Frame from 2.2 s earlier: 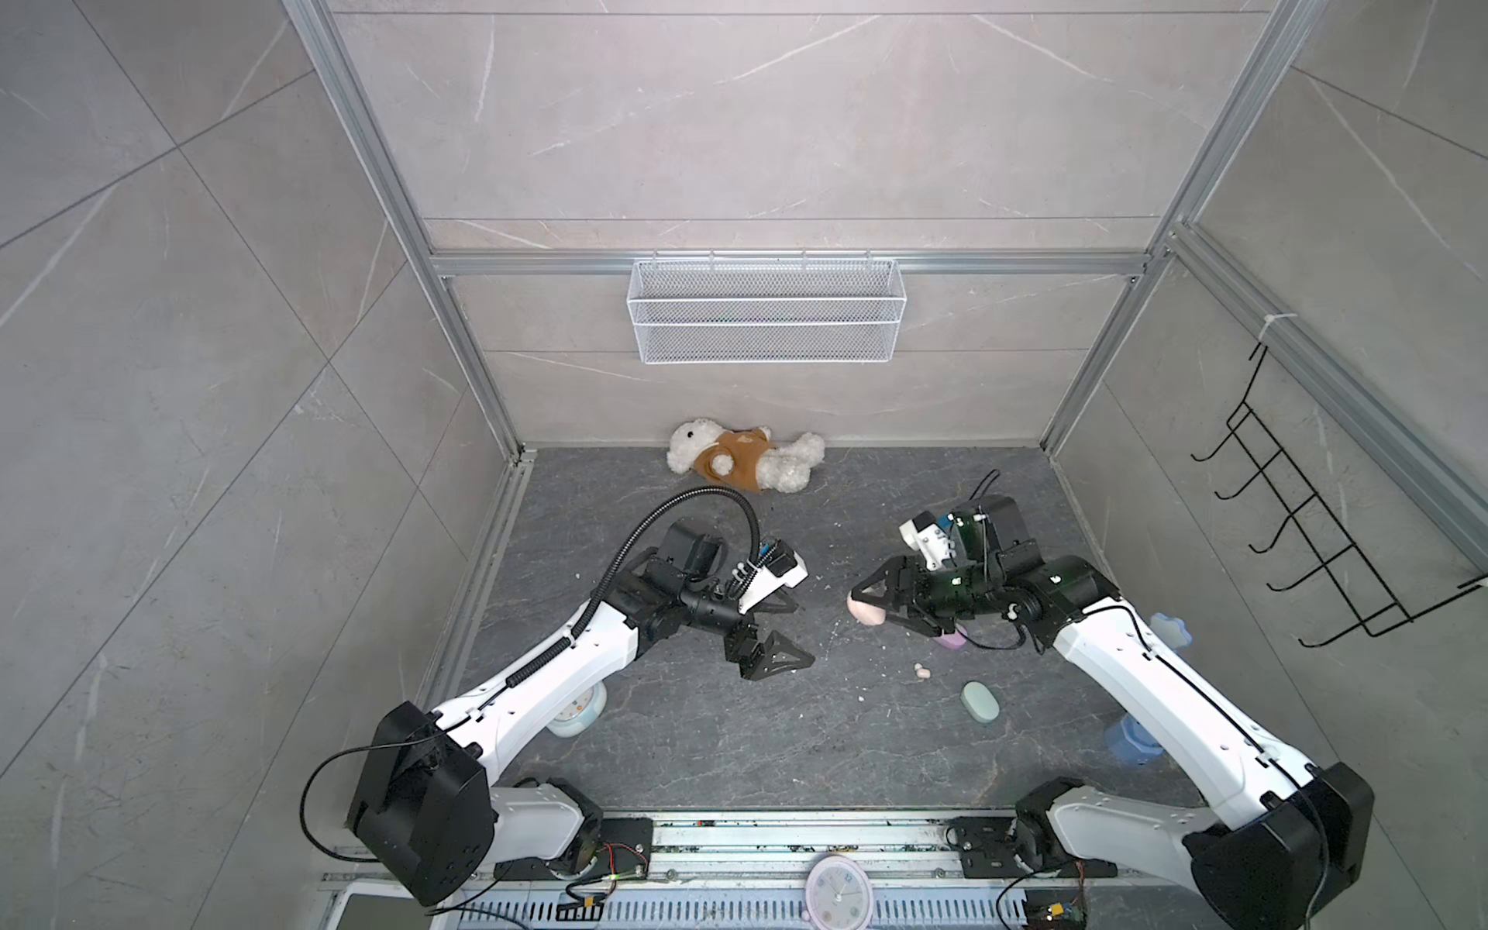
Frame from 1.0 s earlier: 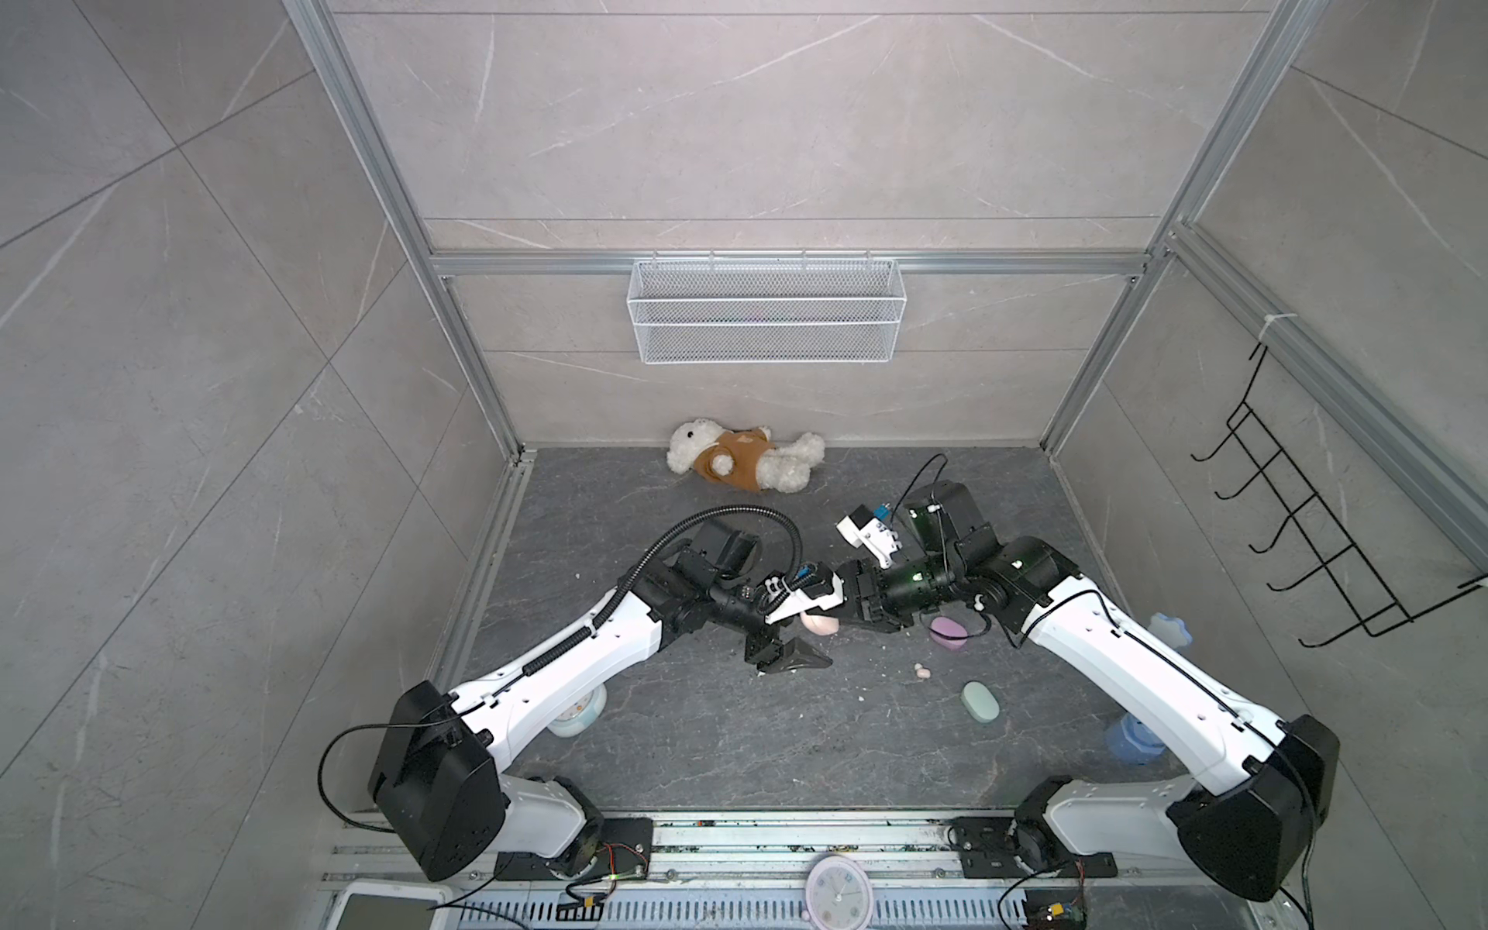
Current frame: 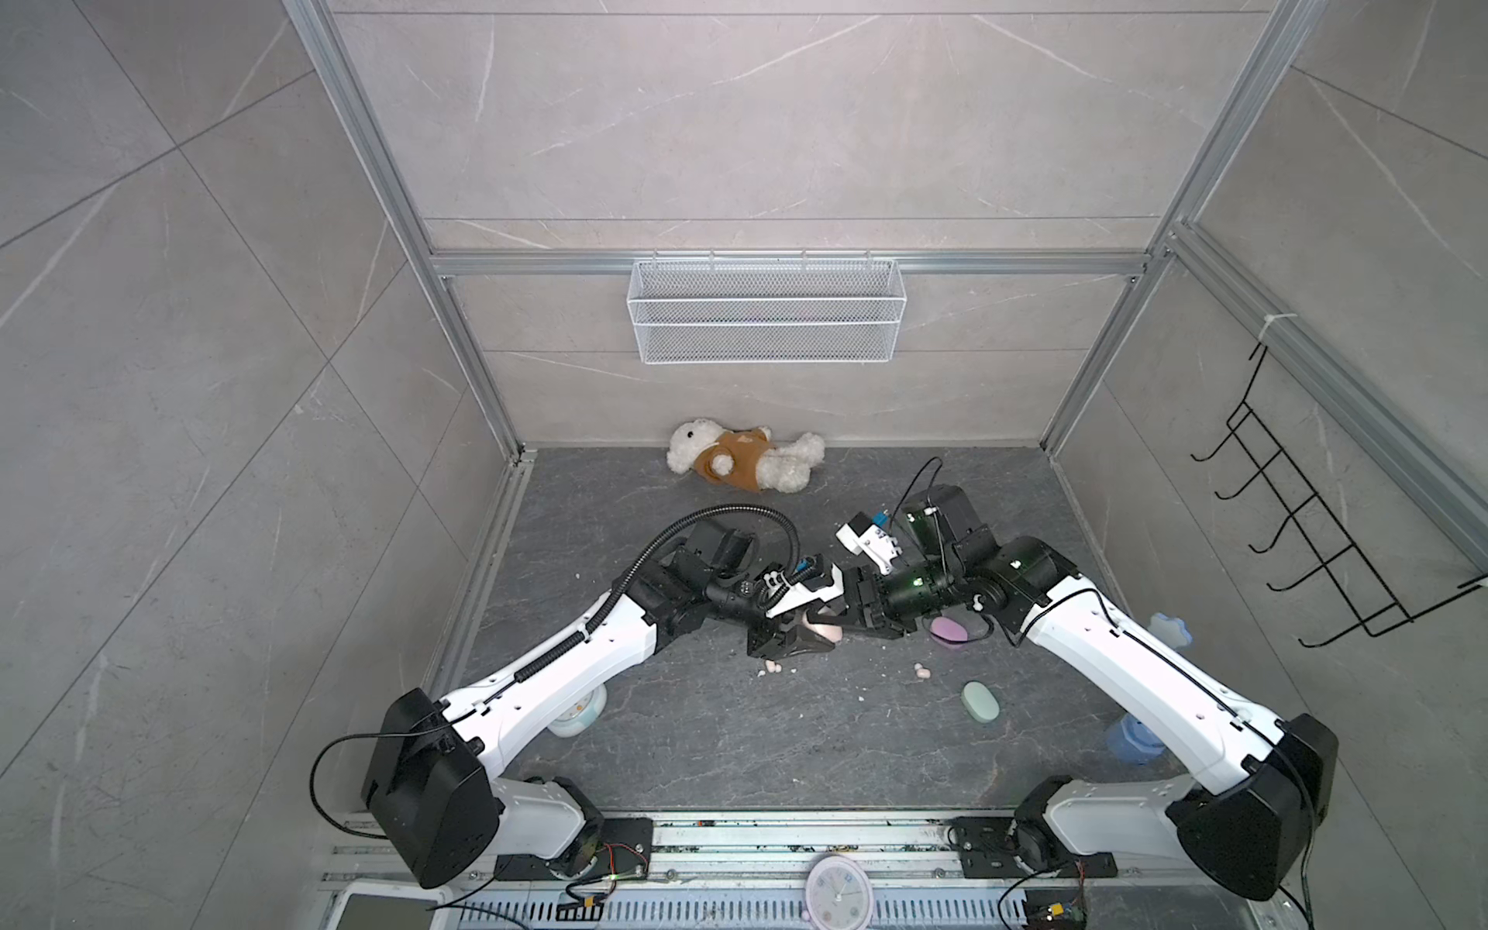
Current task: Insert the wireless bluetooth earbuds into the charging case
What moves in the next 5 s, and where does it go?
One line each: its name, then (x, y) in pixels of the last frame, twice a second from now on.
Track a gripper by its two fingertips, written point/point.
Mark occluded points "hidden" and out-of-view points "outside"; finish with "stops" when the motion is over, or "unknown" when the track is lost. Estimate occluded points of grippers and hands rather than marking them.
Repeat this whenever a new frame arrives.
right gripper: (811, 616)/(828, 632) (811, 616)/(828, 632) (811, 616)/(828, 632) (811, 617)/(828, 632) (811, 618)/(828, 632) (811, 618)/(828, 632) (814, 614)/(832, 631) (828, 605)/(844, 624) (848, 613)/(857, 622) (856, 643)/(866, 650) (849, 651)/(858, 658)

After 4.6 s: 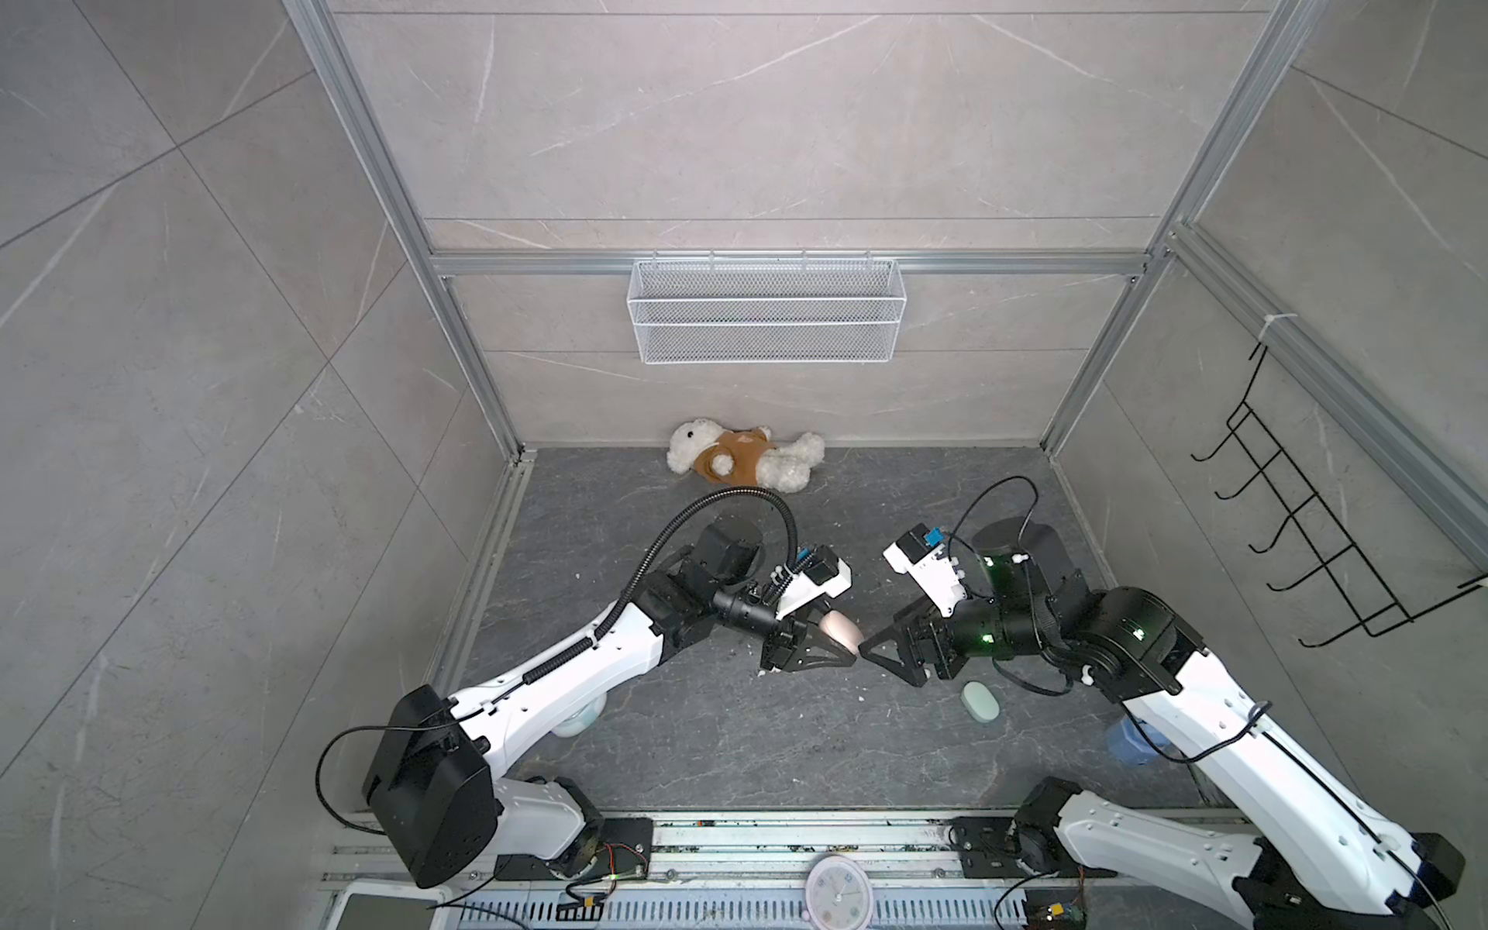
peach charging case: (839, 630) (839, 630) (835, 625) (838, 640) (832, 641) (832, 635) (832, 628) (832, 628) (811, 614) stops
left gripper: (856, 660)/(842, 628) (853, 660)/(842, 628) (849, 658)/(837, 628) (852, 672)/(841, 642) (849, 674)/(837, 644) (850, 671)/(837, 641) (846, 667)/(835, 637) (844, 667)/(835, 637) (828, 651)/(818, 623) stops
right gripper: (858, 649)/(867, 656) (846, 651)/(856, 658) (858, 625)/(865, 635) (855, 615)/(862, 624) (848, 645)/(855, 652) (837, 637)/(844, 644) (849, 611)/(856, 621) (853, 614)/(860, 623) (886, 639)/(893, 649) (881, 659)/(897, 666) (877, 654)/(895, 659)

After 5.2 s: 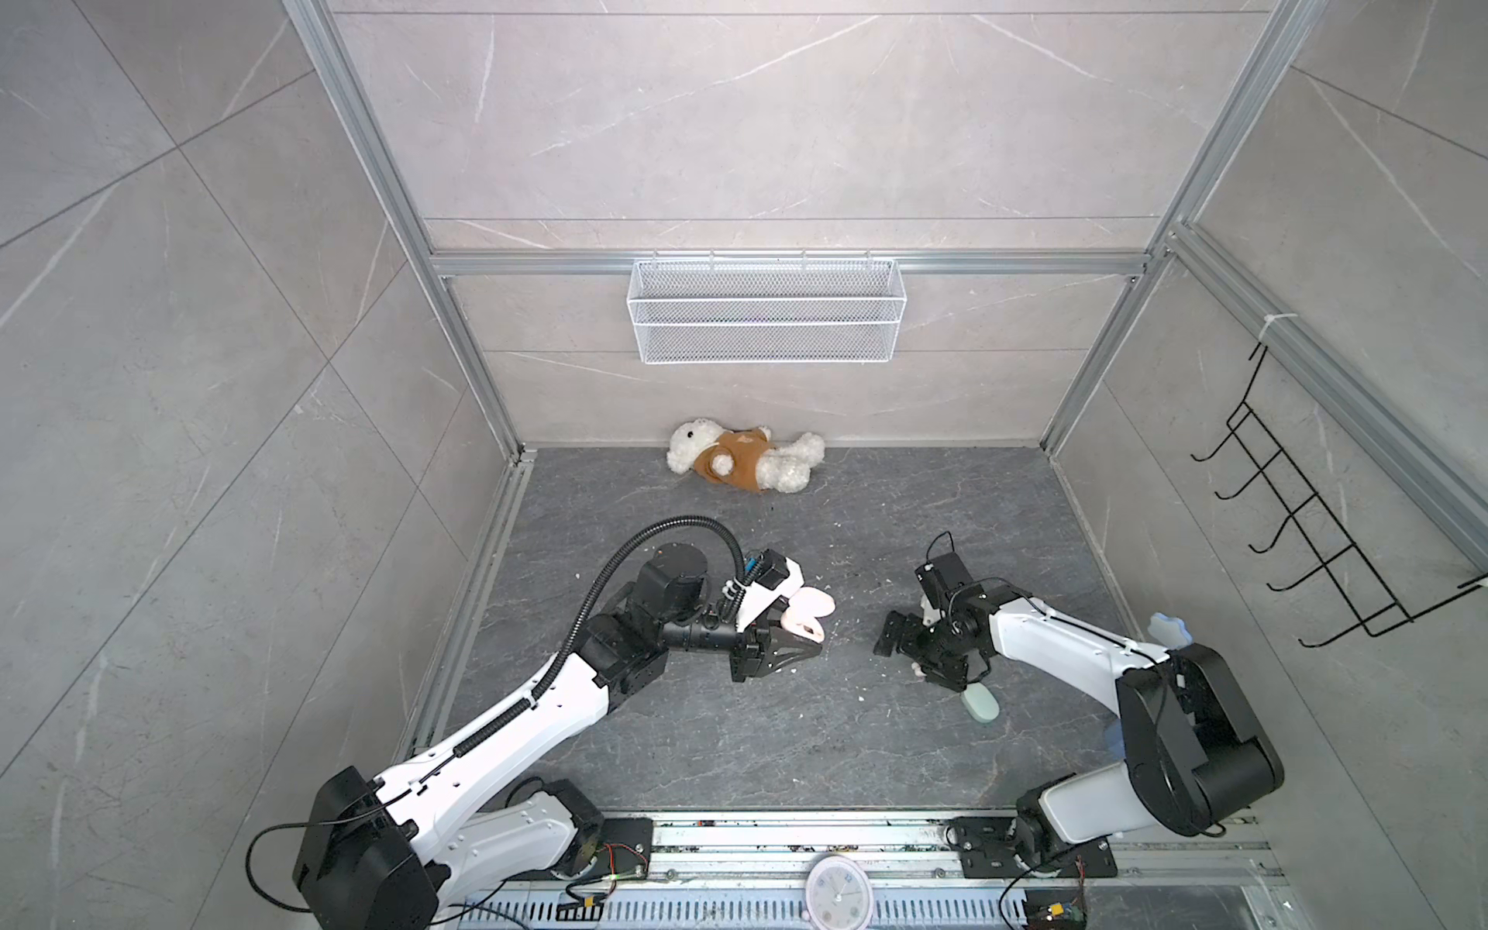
peach earbud 1: (916, 670) (903, 663) (890, 658) (888, 658) (888, 659) (886, 662) (882, 671) stops
right gripper: (874, 649)/(893, 656) (861, 638)/(881, 645) (846, 628)/(870, 635) (842, 632)/(865, 637) (843, 637)/(866, 641) (841, 640)/(865, 645) (835, 647)/(862, 650) (832, 658)/(860, 658) (832, 665)/(859, 665) (832, 672)/(858, 672) (845, 673)/(869, 674)

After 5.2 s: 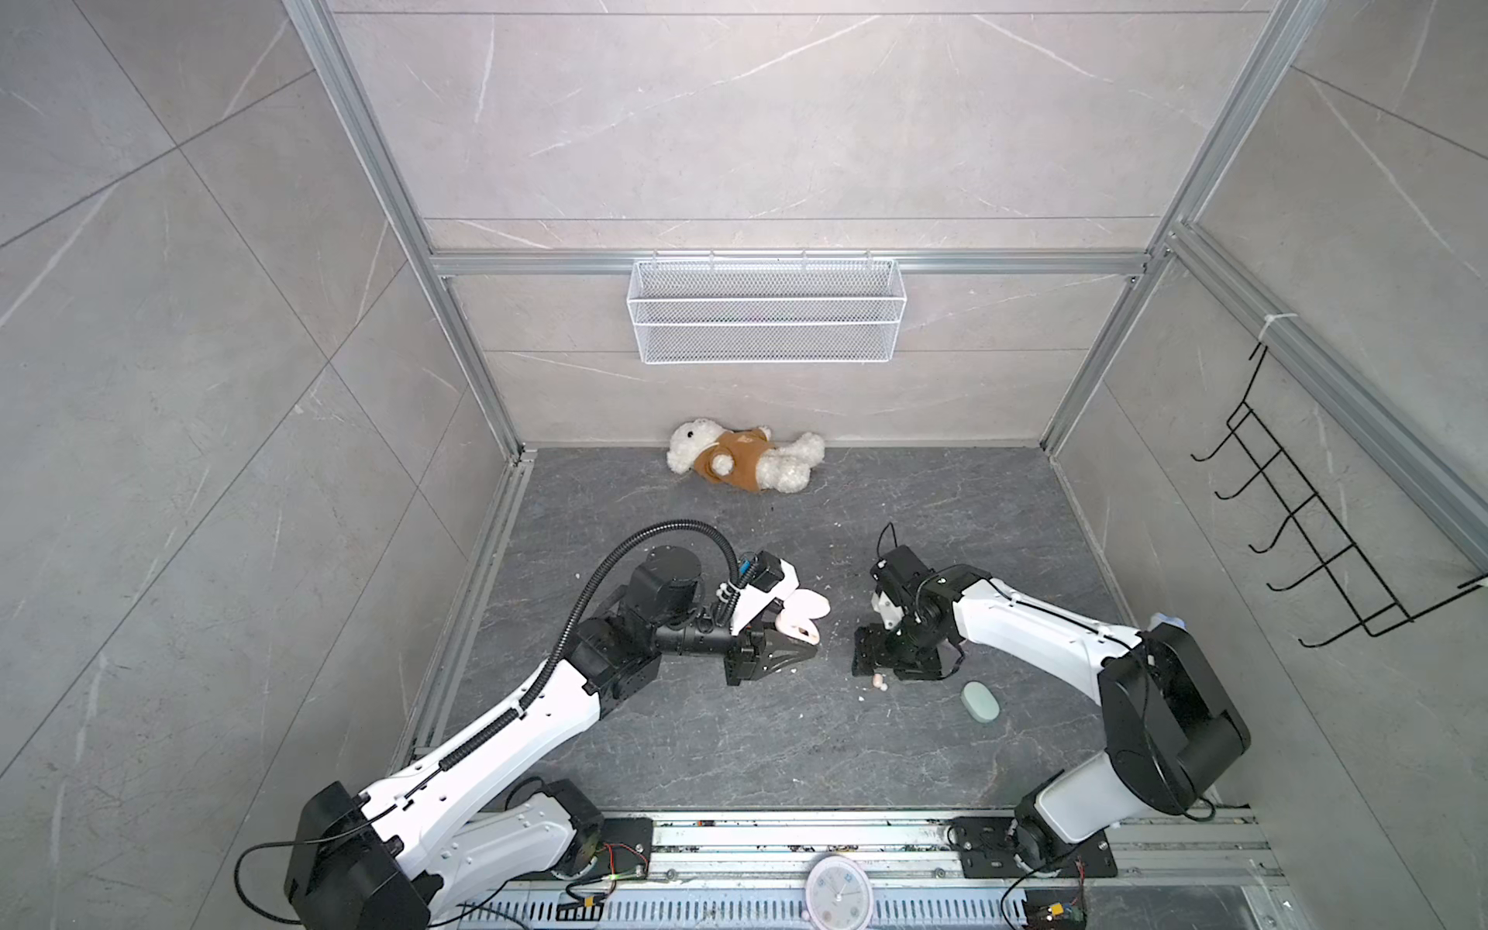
peach charging case: (802, 614) (800, 614) (798, 615) (797, 617) (799, 617) (802, 612) (819, 595) (840, 572) (851, 564) stops
peach earbud 1: (879, 681) (879, 681) (879, 681) (880, 682) (881, 679) (881, 667) (885, 626) (889, 605) (879, 591) stops
left gripper: (818, 651)/(809, 625) (816, 651)/(809, 625) (815, 653)/(808, 627) (814, 654)/(807, 628) (816, 654)/(808, 626) (820, 650)/(811, 622) (837, 630)/(828, 606) (858, 607)/(849, 584) (870, 598)/(859, 575) stops
right gripper: (853, 672)/(877, 674) (870, 670)/(886, 677) (870, 671)/(887, 680) (871, 675)/(887, 682) (874, 674)/(886, 679) (874, 661)/(886, 667) (876, 613)/(884, 624) (880, 589)/(887, 601) (878, 577)/(883, 588) (869, 569)/(876, 582) (867, 567)/(874, 581)

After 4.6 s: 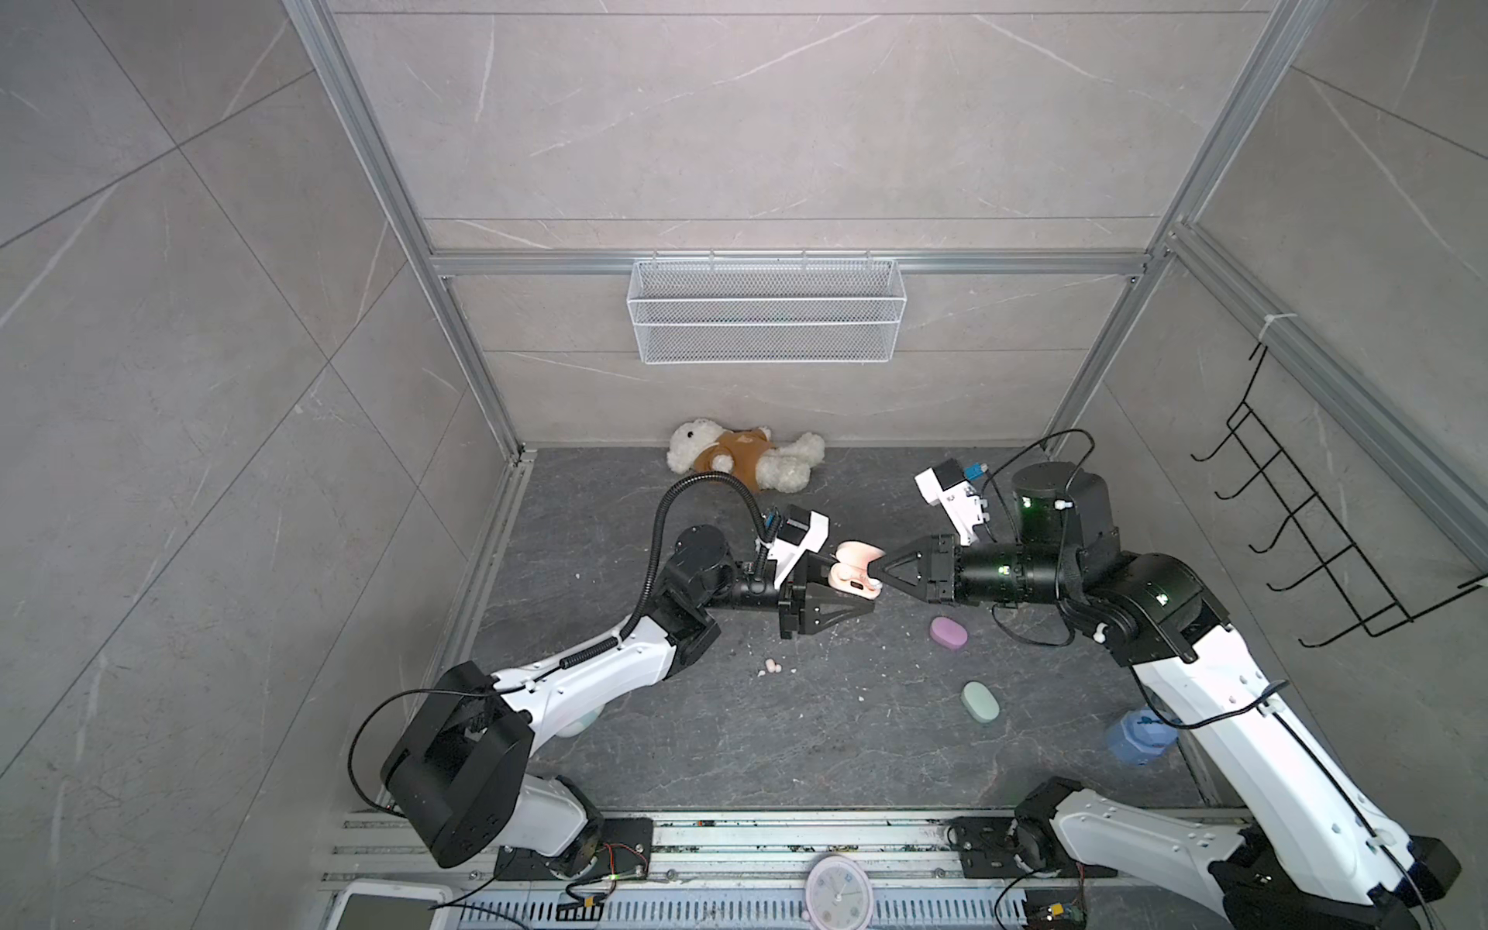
peach charging case: (856, 570) (859, 568) (863, 567) (863, 567) (863, 565) (838, 558) (786, 539) (730, 516) (702, 500) stops
peach earbud 1: (870, 586) (871, 586) (874, 588) (874, 588) (874, 586) (850, 578) (797, 556) (742, 530) (716, 514) stops
left gripper: (877, 607)/(865, 581) (878, 607)/(867, 581) (881, 609)/(870, 584) (881, 609)/(870, 584) (883, 605)/(870, 581) (858, 596)/(845, 572) (804, 574)/(793, 553) (756, 546)/(739, 528) (730, 528)/(714, 511) stops
right gripper: (867, 567)/(874, 581) (867, 567)/(874, 581) (867, 567)/(874, 581) (865, 569)/(874, 581) (859, 563)/(868, 577) (857, 583)/(867, 597) (846, 637)/(856, 646) (781, 681)/(793, 700) (751, 667)/(760, 686) (752, 665)/(768, 674) (756, 665)/(771, 672)

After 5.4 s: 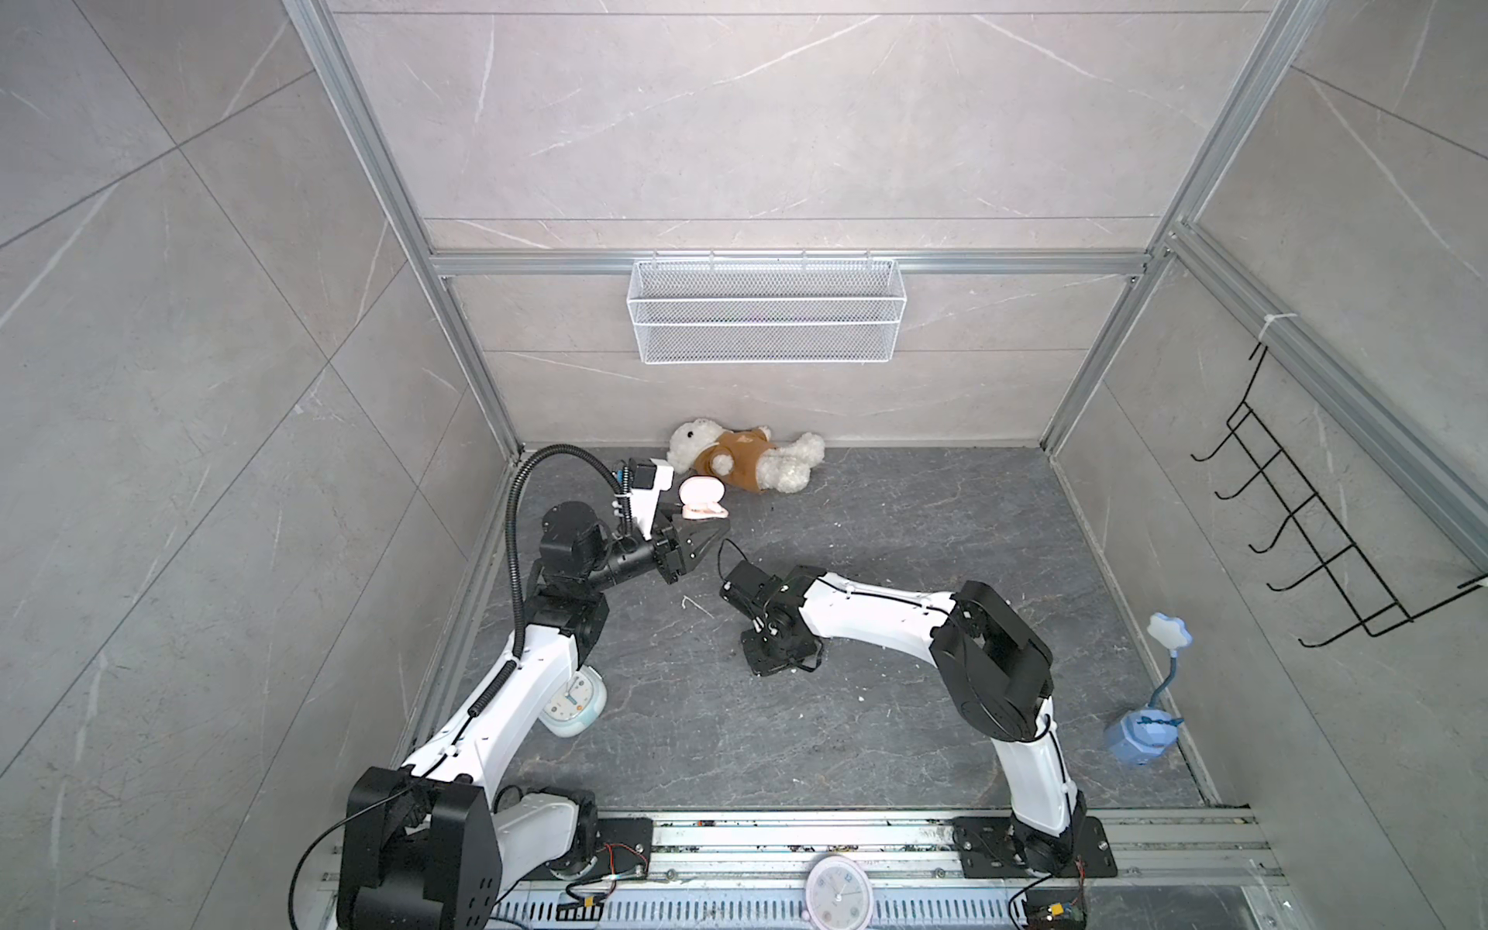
peach charging case: (702, 498) (704, 498) (718, 510) (752, 528) (792, 544) (820, 555) stops
left gripper: (730, 525)/(714, 509) (732, 525)/(715, 509) (745, 538)/(729, 522) (777, 557)/(761, 540) (816, 575)/(801, 555) (843, 588)/(829, 567) stops
right gripper: (756, 667)/(770, 672) (757, 667)/(770, 674) (775, 637)/(784, 645) (792, 597)/(799, 607) (803, 565)/(808, 576) (804, 546)/(810, 558) (801, 545)/(807, 556) stops

